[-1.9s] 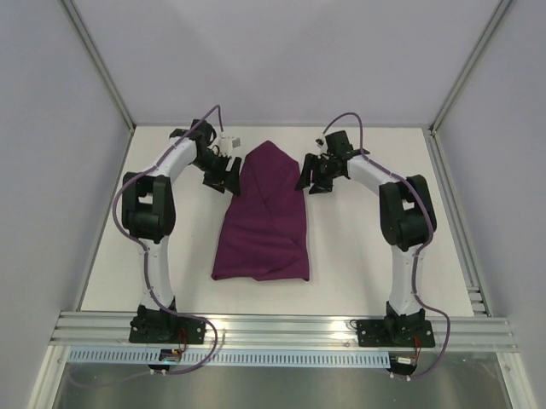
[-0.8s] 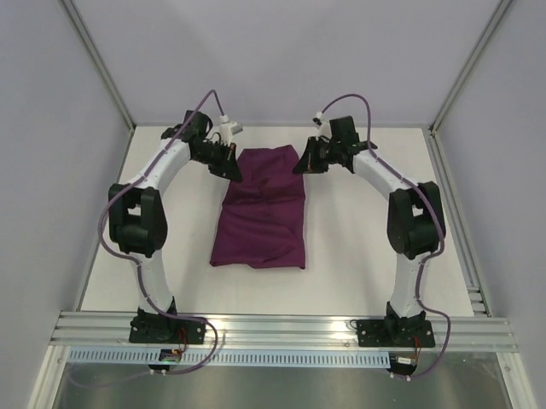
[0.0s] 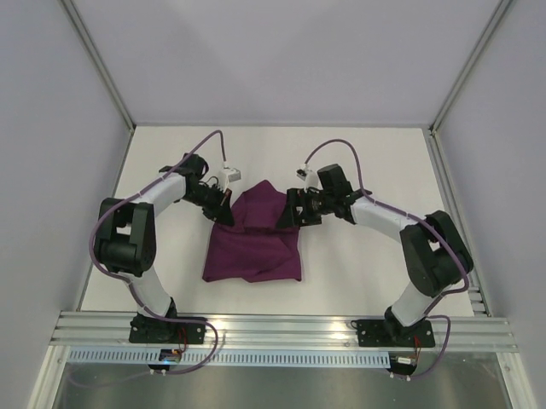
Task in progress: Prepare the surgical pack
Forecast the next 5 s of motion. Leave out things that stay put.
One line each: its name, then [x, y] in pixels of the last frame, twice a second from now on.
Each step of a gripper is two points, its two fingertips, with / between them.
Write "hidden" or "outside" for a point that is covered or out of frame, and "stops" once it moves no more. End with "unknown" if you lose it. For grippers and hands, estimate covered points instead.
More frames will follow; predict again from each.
purple surgical drape pack: [255, 238] [255, 238] [255, 238] [254, 238] [254, 233] [252, 248] [252, 256] [253, 259] [254, 260] [251, 263] [247, 264]
robot's left gripper: [233, 224]/[233, 224] [233, 225]/[233, 225] [233, 225]/[233, 225] [233, 225]/[233, 225] [222, 219]/[229, 228] [206, 218]/[214, 227] [203, 227]/[213, 234] [208, 228]/[219, 235] [219, 236]/[222, 237] [212, 243]/[215, 245] [206, 249]/[216, 254]
robot's right gripper: [278, 225]/[294, 224] [278, 172]/[297, 176] [257, 185]/[272, 187] [263, 192]/[263, 192] [264, 184]/[264, 184] [247, 256]/[247, 256] [254, 314]/[265, 301] [273, 266]/[288, 258] [293, 254]/[295, 254] [288, 257]/[294, 257] [284, 262]/[290, 263]

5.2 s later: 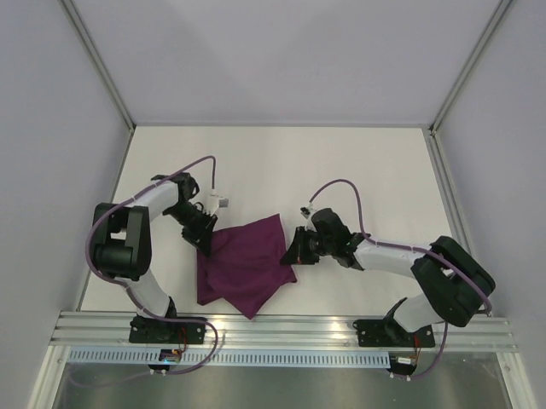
purple surgical drape pack: [246, 263] [243, 219] [245, 214] [245, 214] [244, 212] stops
robot's left gripper: [209, 254]/[209, 254] [205, 205]/[215, 211] [212, 212]/[221, 232] [218, 223]/[223, 241] [219, 230]/[221, 238] [222, 230]/[222, 230] [225, 222]/[225, 222] [225, 223]/[225, 223] [224, 232]/[224, 232] [223, 231]/[223, 235] [224, 219]/[227, 236]
robot's right gripper: [282, 261]/[283, 262] [277, 210]/[284, 212] [284, 227]/[290, 228] [252, 245]/[252, 245] [243, 237]/[243, 237] [239, 232]/[239, 232] [228, 221]/[228, 221] [236, 211]/[236, 211] [267, 207]/[267, 207] [287, 198]/[289, 201] [277, 194]/[279, 196]

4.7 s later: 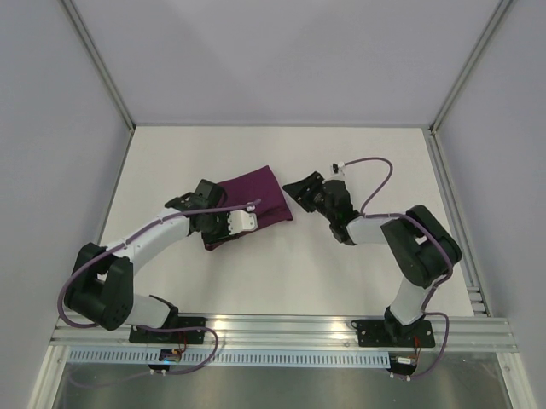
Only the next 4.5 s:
purple surgical drape pack: [245, 207] [244, 209] [251, 214] [252, 215] [253, 216] [253, 216] [252, 216] [251, 220] [249, 221] [247, 220]
robot's left gripper: [221, 230]/[222, 241] [232, 212]/[236, 228] [237, 232]/[237, 232] [236, 226]/[239, 242] [265, 225]/[266, 238] [263, 232]/[263, 232] [263, 233]/[262, 240] [259, 237]/[257, 255] [243, 226]/[245, 245] [178, 205]/[194, 215]
robot's right gripper: [284, 186]/[290, 193] [279, 198]/[279, 198] [285, 219]/[285, 219] [288, 228]/[296, 231] [290, 246]/[300, 249] [286, 245]/[286, 245] [289, 240]/[293, 242] [285, 220]/[300, 225] [283, 226]/[285, 227] [286, 219]/[310, 223]

